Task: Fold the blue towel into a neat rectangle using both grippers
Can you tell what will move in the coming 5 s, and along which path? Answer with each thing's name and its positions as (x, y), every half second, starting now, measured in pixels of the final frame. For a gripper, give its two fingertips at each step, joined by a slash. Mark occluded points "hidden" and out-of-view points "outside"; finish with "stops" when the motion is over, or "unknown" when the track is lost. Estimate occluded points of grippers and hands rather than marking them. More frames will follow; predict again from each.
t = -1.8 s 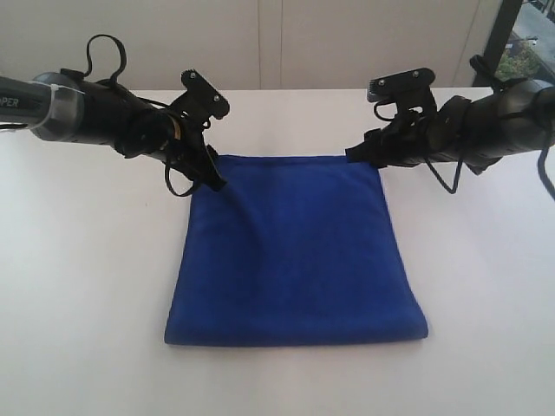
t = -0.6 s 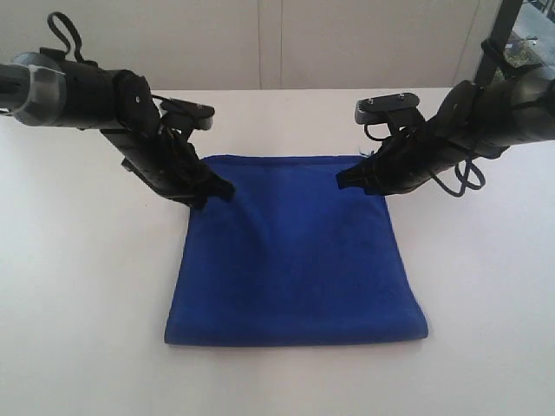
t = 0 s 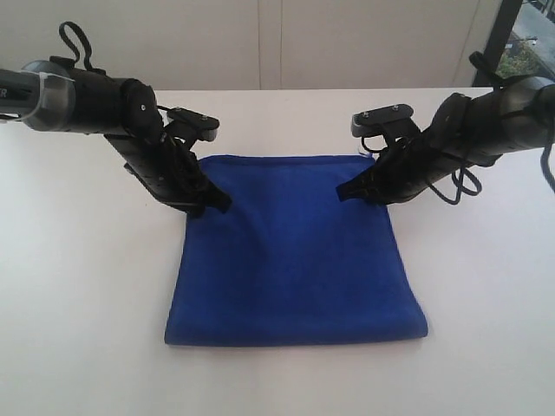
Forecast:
left gripper: (229, 205)/(196, 216) (228, 205)/(195, 216) (222, 186)/(189, 201) (210, 194)/(175, 214) (216, 247)/(173, 267) (230, 300)/(180, 317) (221, 302)/(180, 318) (183, 309)/(171, 313) (175, 325)/(165, 324) (188, 346)/(177, 343) (188, 358)/(177, 359)
right gripper: (339, 193)/(373, 202) (345, 182)/(379, 188) (351, 165)/(381, 177) (363, 180)/(390, 208) (362, 227)/(392, 261) (354, 272)/(391, 305) (371, 283)/(412, 310) (399, 296)/(421, 305) (411, 327)/(423, 332) (405, 328)/(417, 331) (399, 324)/(412, 326)

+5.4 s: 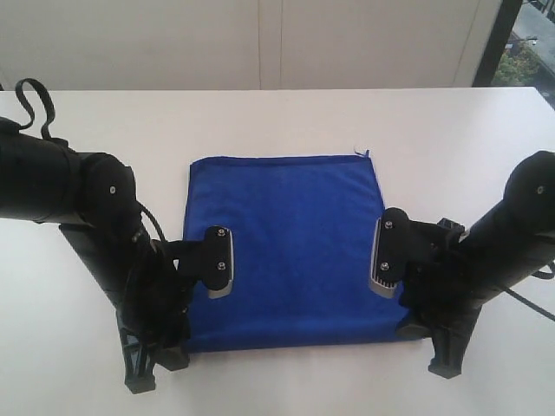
blue towel: (291, 253) (291, 254) (291, 264) (291, 278) (292, 268) (292, 251) (290, 240) (289, 232) stops
left gripper: (186, 361)/(176, 362) (187, 350)/(178, 351) (180, 346)/(172, 345) (168, 346)/(161, 344) (182, 268)/(178, 263) (200, 200)/(197, 194) (206, 186)/(203, 180) (209, 185)/(206, 176) (210, 208)/(208, 183) (208, 178)/(190, 181) (213, 184)/(185, 210)
right gripper: (398, 330)/(410, 332) (400, 332)/(411, 334) (407, 340)/(416, 341) (417, 353)/(425, 353) (412, 286)/(418, 282) (394, 214)/(398, 207) (378, 191)/(382, 184) (366, 185)/(371, 175) (356, 201)/(365, 177) (344, 164)/(369, 172) (339, 173)/(374, 204)

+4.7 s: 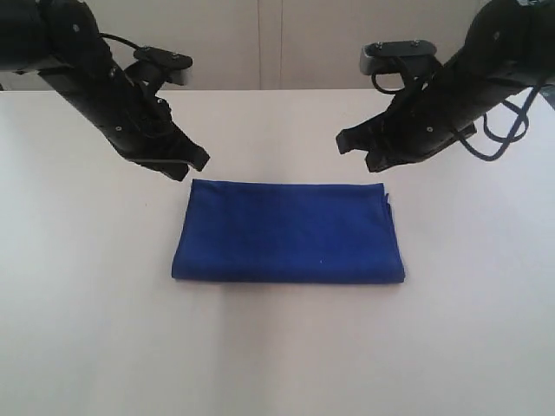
left gripper: (206, 160)/(180, 179) (218, 199)/(188, 231) (222, 215)/(190, 248) (223, 215)/(191, 248) (214, 190)/(185, 227) (141, 162)/(117, 203) outside outside outside outside outside
right gripper: (339, 143)/(371, 169) (338, 193)/(376, 227) (336, 205)/(376, 237) (336, 204)/(375, 233) (340, 176)/(380, 208) (401, 156)/(437, 187) (461, 162)/(489, 190) (510, 180)/(530, 207) (540, 191)/(553, 217) outside outside

